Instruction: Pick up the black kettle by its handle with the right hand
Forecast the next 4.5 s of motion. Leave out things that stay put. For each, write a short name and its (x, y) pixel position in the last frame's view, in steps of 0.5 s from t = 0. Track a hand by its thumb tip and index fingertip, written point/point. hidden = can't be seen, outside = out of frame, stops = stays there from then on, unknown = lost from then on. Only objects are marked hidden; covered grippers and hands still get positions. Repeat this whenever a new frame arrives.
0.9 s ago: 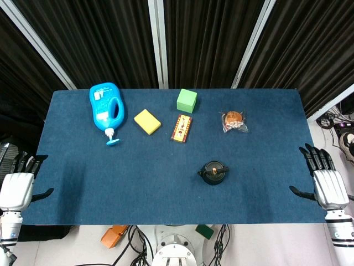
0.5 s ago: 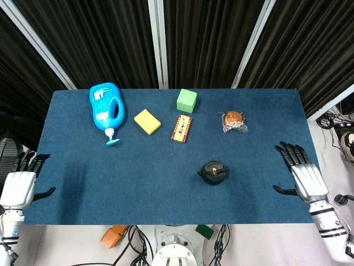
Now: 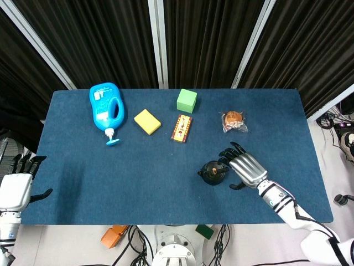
black kettle: (213, 172) (213, 172) (213, 172) (213, 173) (214, 174) (215, 175) (217, 173) (219, 169) (221, 165) (220, 161)
right robot hand: (230, 186)/(218, 161) (224, 186)/(214, 163) (220, 186)/(212, 166) (218, 187)/(213, 169) (217, 186)/(214, 172) (215, 180)/(215, 171) (218, 174)/(218, 167) (222, 171)/(222, 165) (224, 169)/(223, 163) (219, 166)/(219, 160)

